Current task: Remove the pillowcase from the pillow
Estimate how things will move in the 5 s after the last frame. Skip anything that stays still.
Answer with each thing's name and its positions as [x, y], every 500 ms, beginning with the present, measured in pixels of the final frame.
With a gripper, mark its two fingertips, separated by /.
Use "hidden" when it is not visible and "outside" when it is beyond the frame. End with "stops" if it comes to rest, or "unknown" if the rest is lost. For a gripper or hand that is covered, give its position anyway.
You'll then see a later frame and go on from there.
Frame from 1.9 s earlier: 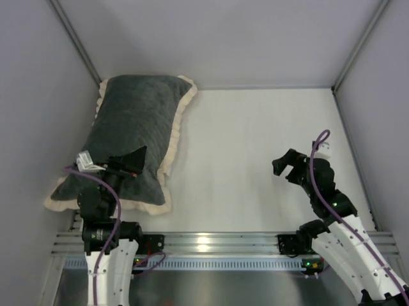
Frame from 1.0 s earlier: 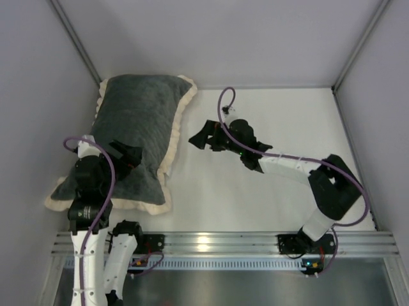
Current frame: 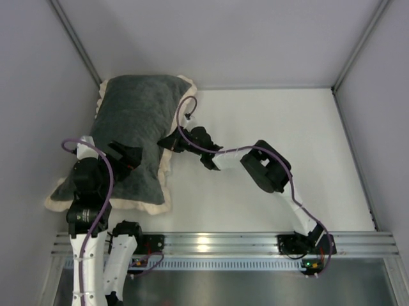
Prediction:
white pillow: [130, 142] [169, 152] [234, 145] [218, 157] [207, 167] [208, 168] [208, 168] [208, 168] [208, 168] [207, 168] [184, 167]
grey and white ruffled pillowcase: [130, 143] [169, 154] [237, 145] [220, 158] [208, 168] [208, 170] [208, 170] [208, 170] [208, 170] [208, 169] [184, 168]
robot's left gripper: [125, 162]/[141, 148] [128, 166]/[144, 152] [133, 165]/[148, 152] [121, 164]/[138, 151] [132, 174]/[147, 162] [157, 175]/[173, 168] [184, 164]/[205, 164] [201, 168]/[223, 172] [205, 169]/[220, 171] [209, 174]/[209, 174] [202, 176]/[202, 176]
robot's right gripper: [158, 143]/[158, 143] [212, 151]/[213, 151] [259, 116]/[260, 116] [149, 150]/[169, 133] [216, 150]/[239, 142] [228, 177]/[249, 170] [236, 188]/[255, 183] [239, 194]/[257, 186] [241, 204]/[254, 198] [228, 209]/[245, 207] [221, 180]/[240, 179]

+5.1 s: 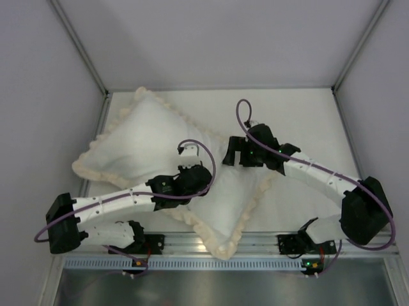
white pillow: [177, 166] [181, 178] [182, 181] [183, 181] [183, 179] [181, 169] [180, 165] [180, 164] [180, 164] [177, 163] [169, 155]
grey and white ruffled pillowcase: [177, 168] [182, 180] [183, 183] [183, 182] [183, 181] [183, 172] [182, 168] [181, 168] [181, 168] [180, 167] [177, 160]
robot's left gripper: [204, 177]/[204, 177] [214, 184]/[214, 184] [214, 184]/[214, 184] [216, 184]/[216, 184] [216, 183]/[216, 183] [204, 162]/[204, 162] [202, 169]/[219, 171] [224, 200]/[241, 208] [224, 200]/[230, 201] [225, 178]/[226, 178] [215, 153]/[215, 153]
robot's right gripper: [224, 162]/[244, 162] [234, 145]/[255, 146] [228, 161]/[249, 159] [227, 185]/[244, 181] [246, 204]/[246, 204] [255, 210]/[255, 210] [245, 210]/[246, 210] [247, 211]/[247, 211] [247, 212]/[248, 212] [237, 211]/[238, 211] [239, 225]/[240, 225]

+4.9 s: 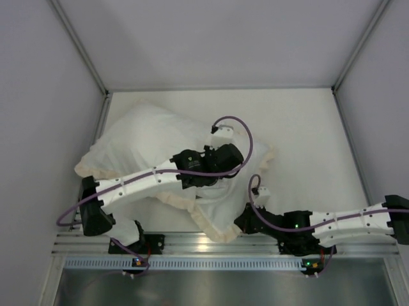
white pillow: [173, 159] [160, 148] [155, 152] [153, 153] [153, 153] [158, 154] [170, 155] [176, 155] [183, 157] stops
grey and white ruffled pillowcase: [178, 164] [176, 153] [171, 163] [170, 165] [170, 166] [167, 165] [172, 162] [171, 165] [177, 166] stops
robot's left gripper: [220, 165]/[220, 165] [205, 162]/[205, 162] [201, 184]/[202, 184] [200, 186]/[200, 186] [200, 186]/[200, 186] [195, 186]/[195, 186] [178, 186]/[178, 186] [201, 185]/[202, 186] [235, 172]/[255, 179] [192, 160]/[214, 164] [192, 172]/[214, 176]
robot's right gripper: [234, 220]/[235, 220] [230, 221]/[242, 218] [219, 172]/[236, 169] [214, 175]/[228, 172] [212, 175]/[226, 172] [232, 171]/[232, 171] [256, 156]/[256, 156] [262, 149]/[283, 154] [265, 170]/[283, 175] [246, 191]/[259, 194] [241, 191]/[251, 194]

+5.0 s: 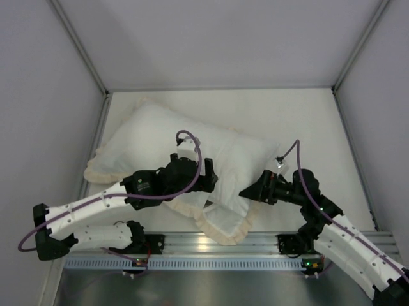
white pillow: [184, 157] [183, 157] [189, 159] [211, 158] [199, 164] [198, 164] [181, 163] [188, 166] [186, 168] [186, 172] [189, 174]
grey and white ruffled pillowcase: [177, 166] [177, 166] [181, 167] [191, 161] [180, 161] [180, 161] [180, 161] [186, 162] [185, 164] [187, 167] [190, 169]
robot's left gripper: [194, 174]/[216, 178] [195, 175]/[217, 179] [201, 173]/[208, 175] [173, 157]/[173, 157] [156, 165]/[177, 157] [178, 159]/[194, 157] [193, 183]/[204, 184] [171, 167]/[191, 164] [197, 189]/[217, 193] [175, 186]/[197, 185] [172, 186]/[194, 186]
robot's right gripper: [239, 193]/[249, 196] [233, 194]/[234, 194] [239, 195]/[239, 195] [263, 188]/[263, 188] [267, 189]/[269, 189] [256, 178]/[274, 182] [220, 202]/[235, 197] [228, 210]/[236, 198] [237, 175]/[256, 174] [206, 218]/[219, 207] [230, 192]/[246, 187]

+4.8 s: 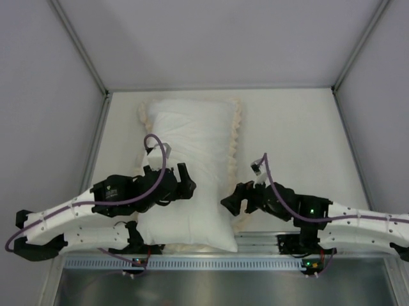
white pillow: [189, 174] [189, 174] [189, 173] [207, 164] [218, 158] [215, 154] [212, 150] [211, 149] [205, 149] [192, 155] [183, 158]
grey and white ruffled pillowcase: [190, 169] [190, 169] [190, 169] [214, 160] [229, 155] [229, 152] [228, 150] [229, 149] [229, 149] [223, 153] [218, 156]
robot's left gripper: [172, 185]/[194, 185] [171, 192]/[193, 190] [175, 191]/[194, 187] [189, 165]/[208, 162] [165, 162]/[188, 160] [164, 195]/[184, 193] [160, 209]/[179, 204] [166, 213]/[181, 207] [162, 191]/[163, 191] [146, 190]/[147, 189] [138, 195]/[139, 195]
robot's right gripper: [222, 200]/[238, 193] [227, 186]/[241, 183] [220, 191]/[220, 191] [235, 195]/[235, 195] [222, 201]/[222, 201] [206, 181]/[206, 181] [205, 178]/[205, 179] [205, 176]/[205, 176] [226, 161]/[227, 161] [253, 146]/[254, 146] [243, 169]/[258, 169]

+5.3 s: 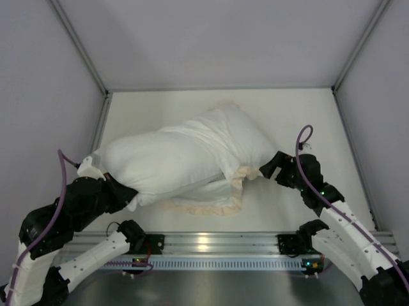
white pillow: [180, 158] [180, 158] [179, 158] [180, 161] [176, 168] [162, 171] [204, 158] [201, 160] [202, 160] [203, 156] [201, 159]
grey and white ruffled pillowcase: [217, 157] [218, 157] [219, 157] [223, 160] [228, 169] [217, 172] [248, 163] [253, 163] [255, 158] [258, 147] [254, 149]
robot's left gripper: [134, 191]/[135, 191] [134, 191]/[135, 191] [134, 193]/[135, 193] [129, 190]/[130, 190] [128, 181]/[128, 181] [104, 177]/[105, 176] [156, 185]/[157, 185] [164, 194]/[165, 194] [169, 197]/[169, 197] [164, 192]/[164, 192] [173, 199]/[174, 199]
robot's right gripper: [261, 168]/[277, 174] [274, 164]/[286, 174] [279, 159]/[283, 163] [291, 149]/[291, 150] [336, 117]/[337, 118] [370, 66]/[370, 67] [248, 131]/[260, 133] [227, 159]/[239, 153] [241, 146]/[242, 146] [275, 123]/[275, 123] [248, 134]/[267, 134]

